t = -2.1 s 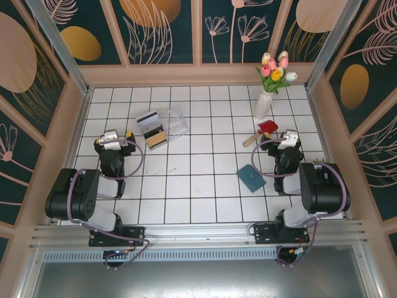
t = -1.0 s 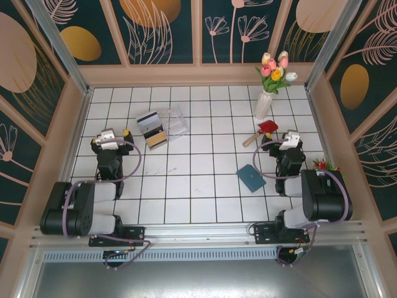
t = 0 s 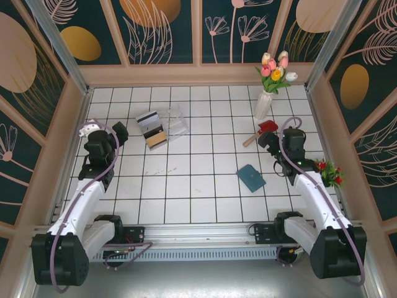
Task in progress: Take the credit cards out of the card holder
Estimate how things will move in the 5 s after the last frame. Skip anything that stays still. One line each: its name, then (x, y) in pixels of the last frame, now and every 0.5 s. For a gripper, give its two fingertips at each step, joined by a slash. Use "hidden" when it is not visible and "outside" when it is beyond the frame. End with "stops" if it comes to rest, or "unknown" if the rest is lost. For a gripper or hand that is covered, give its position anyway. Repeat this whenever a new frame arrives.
teal card holder: (251, 178) (251, 178) (248, 177) (244, 176) (238, 174) (223, 172) (213, 171) stops
robot's left gripper: (98, 137)/(117, 125) (107, 137)/(125, 126) (112, 134)/(130, 124) (115, 134)/(133, 125) (119, 135)/(137, 126) (125, 133)/(142, 124) (152, 139)/(166, 132) (188, 162)/(197, 156) (200, 170)/(206, 166) (203, 172)/(208, 169) (207, 169)/(210, 167)
robot's right gripper: (256, 140)/(275, 149) (239, 167)/(259, 174) (234, 174)/(253, 181) (221, 171)/(239, 178) (232, 169)/(247, 175) (220, 176)/(231, 181) (208, 170)/(221, 177) (214, 166)/(223, 172) (212, 170)/(219, 174) stops

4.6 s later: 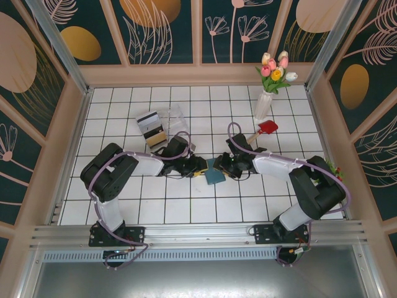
teal card holder: (213, 171) (214, 169) (215, 167) (214, 165) (213, 165) (211, 165) (209, 163) (208, 163) (206, 164) (203, 161) (201, 159)
robot's left gripper: (204, 172)/(208, 169) (207, 169)/(210, 166) (209, 166)/(209, 166) (208, 163)/(208, 163) (206, 164)/(206, 164) (203, 161)/(203, 161) (203, 161)/(203, 161) (203, 161)/(203, 160) (193, 160)/(204, 156) (169, 144)/(187, 137) (168, 150)/(184, 142)
robot's right gripper: (211, 171)/(218, 175) (211, 171)/(218, 175) (210, 169)/(220, 173) (206, 167)/(217, 169) (207, 168)/(218, 171) (217, 167)/(227, 169) (216, 166)/(225, 168) (214, 163)/(220, 164) (216, 160)/(216, 160) (205, 152)/(206, 152) (202, 149)/(203, 149)

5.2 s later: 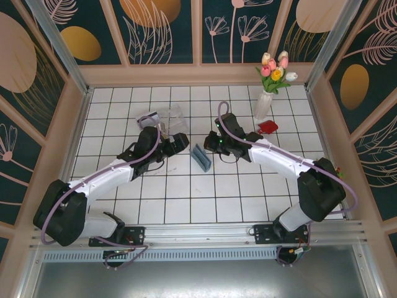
robot's left gripper: (172, 148)/(187, 140) (174, 145)/(189, 137) (186, 150)/(197, 143) (196, 144)/(206, 139) (193, 152)/(206, 146) (195, 156)/(207, 150) (200, 154)/(210, 149) (210, 159)/(220, 154) (213, 155)/(223, 151) (216, 151)/(224, 148) (215, 154)/(218, 153)
robot's right gripper: (201, 148)/(201, 148) (203, 145)/(203, 145) (223, 155)/(224, 155) (221, 152)/(222, 152) (223, 151)/(224, 151) (223, 152)/(224, 152) (223, 152)/(224, 153) (223, 152)/(224, 153) (225, 154)/(229, 156) (226, 147)/(232, 150) (222, 149)/(224, 150)

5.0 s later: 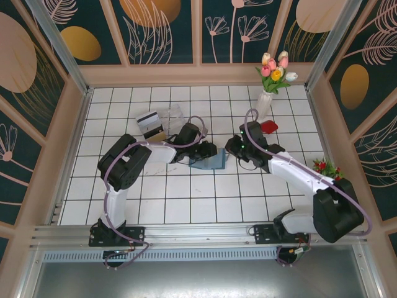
robot's left gripper: (215, 154)/(218, 153) (215, 154)/(216, 154) (204, 141)/(212, 139) (192, 152)/(202, 149) (193, 155)/(202, 153) (193, 157)/(202, 154) (197, 157)/(206, 154) (206, 155)/(213, 153) (213, 153)/(219, 151) (214, 158)/(219, 156) (213, 157)/(214, 157)
robot's right gripper: (222, 149)/(224, 150) (215, 163)/(216, 163) (215, 165)/(215, 165) (213, 163)/(215, 164) (212, 163)/(215, 164) (212, 165)/(215, 166) (212, 165)/(214, 166) (212, 164)/(214, 165) (221, 157)/(223, 158) (223, 153)/(225, 154) (214, 167)/(215, 167)

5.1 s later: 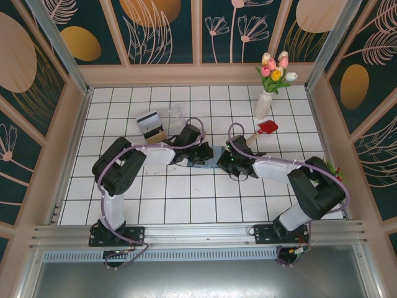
robot's left gripper: (213, 156)/(214, 155) (198, 144)/(200, 143) (191, 148)/(193, 147) (192, 153)/(194, 152) stops
robot's right gripper: (214, 168)/(215, 168) (206, 155)/(206, 155) (199, 153)/(202, 154) (200, 154)/(202, 155) (202, 157)/(204, 158) stops

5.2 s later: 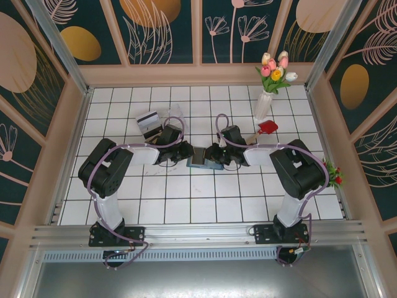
black credit card: (198, 156) (198, 156) (198, 156) (198, 156) (198, 156) (198, 156) (202, 156) (207, 156) (210, 151) (209, 140) (207, 127)
robot's left gripper: (191, 154)/(193, 153) (191, 154)/(193, 153) (191, 154)/(193, 153) (191, 154)/(193, 153) (191, 154)/(193, 153) (191, 154)/(193, 153) (190, 154)/(194, 152) (190, 154)/(193, 152) (184, 153)/(193, 149) (188, 140)/(200, 133) (200, 135)/(202, 130)
robot's right gripper: (201, 160)/(203, 160) (201, 161)/(202, 161) (203, 161)/(204, 161) (200, 160)/(203, 161) (199, 161)/(202, 162) (199, 162)/(201, 163) (203, 163)/(204, 163) (209, 163)/(209, 163) (213, 158)/(213, 158) (212, 146)/(212, 146) (211, 138)/(211, 138)

